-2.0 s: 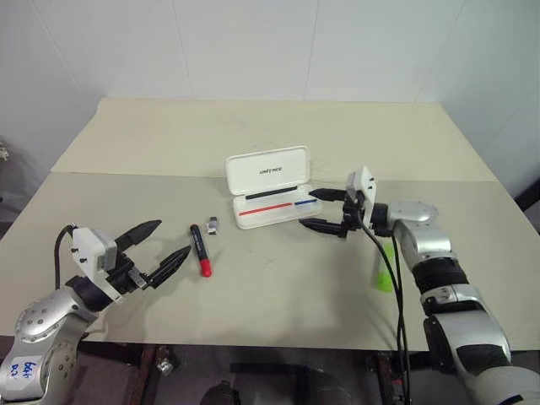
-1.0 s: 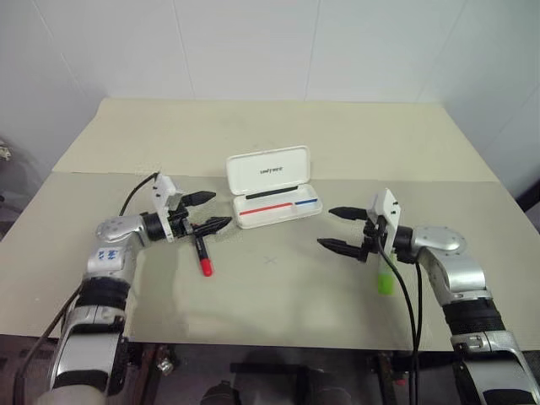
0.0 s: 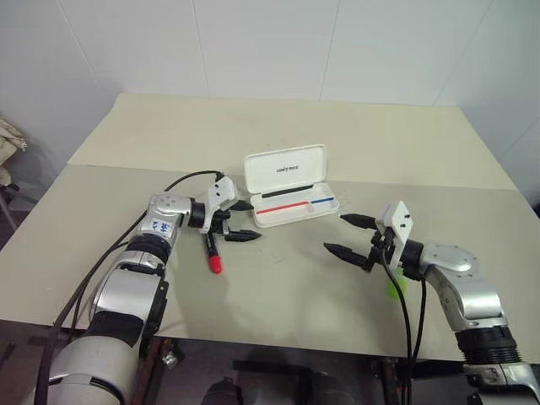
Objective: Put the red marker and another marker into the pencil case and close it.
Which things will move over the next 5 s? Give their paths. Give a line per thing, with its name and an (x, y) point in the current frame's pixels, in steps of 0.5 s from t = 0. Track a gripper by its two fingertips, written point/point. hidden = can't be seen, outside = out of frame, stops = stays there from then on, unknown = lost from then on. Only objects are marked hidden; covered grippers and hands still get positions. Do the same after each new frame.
white pencil case: (290, 186) (288, 186) (288, 186) (288, 186) (285, 185) (282, 184) (278, 189) (292, 212) (299, 230) (297, 238) (297, 239)
green highlighter: (398, 273) (397, 271) (397, 271) (397, 271) (394, 269) (391, 267) stops
left gripper: (254, 208)/(262, 235) (260, 208)/(264, 238) (270, 212)/(273, 242) (273, 216)/(278, 244) (271, 218)/(274, 239) (266, 218)/(269, 230) (257, 222)/(259, 229) (258, 245)/(259, 253) (267, 265)/(268, 272) (264, 255)/(268, 270) (266, 228)/(275, 256)
right gripper: (340, 216)/(323, 245) (342, 216)/(324, 244) (343, 220)/(324, 247) (347, 220)/(327, 246) (347, 219)/(328, 244) (347, 216)/(329, 243) (353, 213)/(337, 243) (370, 213)/(361, 247) (374, 221)/(367, 256) (373, 216)/(365, 250) (369, 212)/(361, 246)

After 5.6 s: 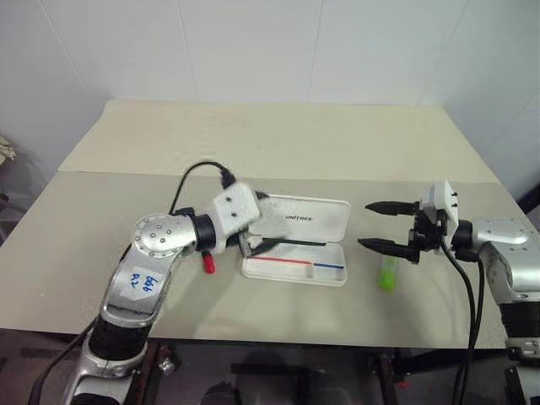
black marker with red cap: (204, 248) (206, 247) (206, 247) (206, 247) (204, 245) (192, 235) (196, 199) (265, 215) (283, 229) (289, 235) (295, 241)
left gripper: (268, 196)/(283, 239) (173, 201)/(230, 202) (168, 216)/(214, 218) (172, 228)/(207, 230) (178, 228)/(206, 230) (186, 222)/(197, 223) (198, 190)/(209, 196) (274, 206)/(279, 218) (292, 224)/(294, 235) (299, 225)/(300, 245) (306, 226)/(306, 254)
right gripper: (364, 207)/(357, 240) (355, 198)/(349, 231) (354, 206)/(350, 239) (354, 212)/(351, 246) (357, 208)/(353, 242) (359, 204)/(353, 237) (359, 205)/(353, 238) (362, 209)/(354, 241) (372, 219)/(360, 251) (375, 220)/(362, 251) (379, 220)/(364, 251)

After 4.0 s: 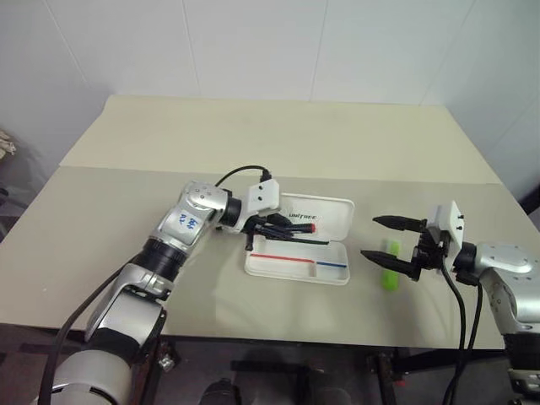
black marker with red cap: (283, 229) (289, 235) (295, 241) (299, 245) (298, 245) (294, 244) (291, 244) stops
green highlighter: (391, 265) (392, 265) (393, 266) (393, 266) (392, 265) (387, 263) (384, 262) (384, 261) (383, 260) stops
left gripper: (292, 224)/(294, 235) (299, 225)/(300, 245) (306, 226)/(306, 254) (308, 221)/(309, 258) (294, 209)/(298, 253) (259, 238)/(262, 282) (227, 241)/(228, 284) (222, 240)/(224, 283) stops
right gripper: (372, 219)/(360, 251) (375, 220)/(362, 251) (379, 220)/(364, 251) (382, 222)/(363, 250) (393, 230)/(364, 250) (406, 242)/(372, 254) (401, 242)/(366, 252) (399, 248)/(364, 254) (394, 246)/(369, 248) (382, 241)/(368, 243) (375, 239)/(354, 245)

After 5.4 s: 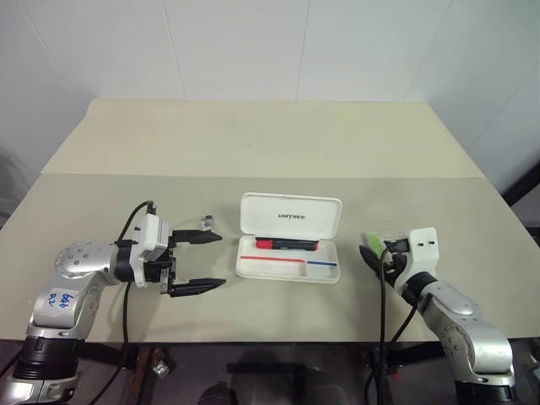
green highlighter: (381, 256) (381, 256) (375, 251) (377, 211) (352, 208) (315, 233) (279, 258) (271, 263) (272, 265) stops
left gripper: (223, 238)/(226, 281) (222, 239)/(226, 282) (224, 239)/(228, 282) (216, 237)/(219, 279) (211, 235)/(216, 277) (206, 234)/(211, 276) (200, 233)/(206, 274) (199, 233)/(205, 274) (198, 232)/(204, 274) (197, 228)/(206, 269) (168, 200)/(197, 220)
right gripper: (385, 240)/(359, 246) (386, 242)/(359, 249) (376, 239)/(361, 246) (377, 202)/(360, 208) (350, 199)/(335, 208) (310, 224)/(301, 237) (270, 249)/(267, 266) (259, 250)/(256, 274) (257, 244)/(255, 277) (256, 239)/(260, 271) (296, 239)/(294, 276)

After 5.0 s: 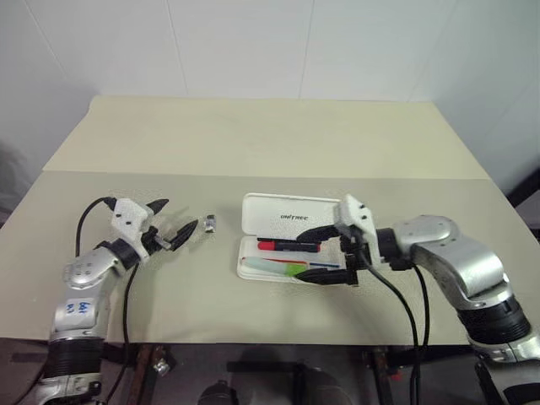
white pencil case: (291, 239) (294, 240) (295, 240) (299, 239) stops
green highlighter: (274, 267) (278, 267) (278, 267) (281, 266) stops
small grey eraser: (210, 224) (213, 222) (214, 222) (217, 220) (223, 213) (241, 198) (281, 218) (324, 246) (330, 257) (336, 265) (332, 269)
left gripper: (168, 200)/(197, 220) (186, 202)/(228, 211) (196, 215)/(232, 222) (207, 216)/(227, 219) (219, 210)/(231, 213) (242, 193)/(247, 202) (284, 213)/(287, 225) (326, 242)/(328, 253) (332, 252)/(335, 263) (339, 260)/(340, 273) (333, 257)/(335, 276)
right gripper: (296, 239)/(294, 276) (300, 229)/(296, 266) (303, 226)/(298, 263) (311, 223)/(305, 259) (326, 217)/(319, 253) (348, 222)/(341, 258) (366, 231)/(358, 268) (385, 244)/(373, 278) (386, 245)/(373, 278) stops

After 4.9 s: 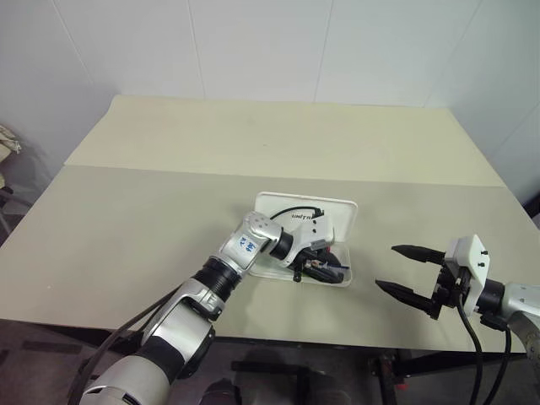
white pencil case: (303, 239) (302, 239) (302, 239) (301, 239) (301, 239) (302, 239) (302, 241) (301, 250) (301, 259) stops
left gripper: (340, 262)/(342, 281) (307, 236)/(310, 256) (274, 209)/(279, 232) (245, 197)/(248, 212) (226, 181)/(227, 184) (235, 181)/(236, 184) (254, 186)/(255, 189) (266, 213)/(267, 216) (278, 239)/(279, 243) (282, 248)/(282, 252) (279, 238)/(278, 242)
right gripper: (391, 247)/(375, 282) (379, 242)/(365, 276) (366, 236)/(354, 271) (355, 232)/(345, 266) (355, 227)/(345, 262) (361, 222)/(351, 256) (378, 205)/(370, 240) (379, 204)/(373, 240) (380, 203)/(377, 240) (376, 208)/(374, 245) (371, 206)/(369, 242)

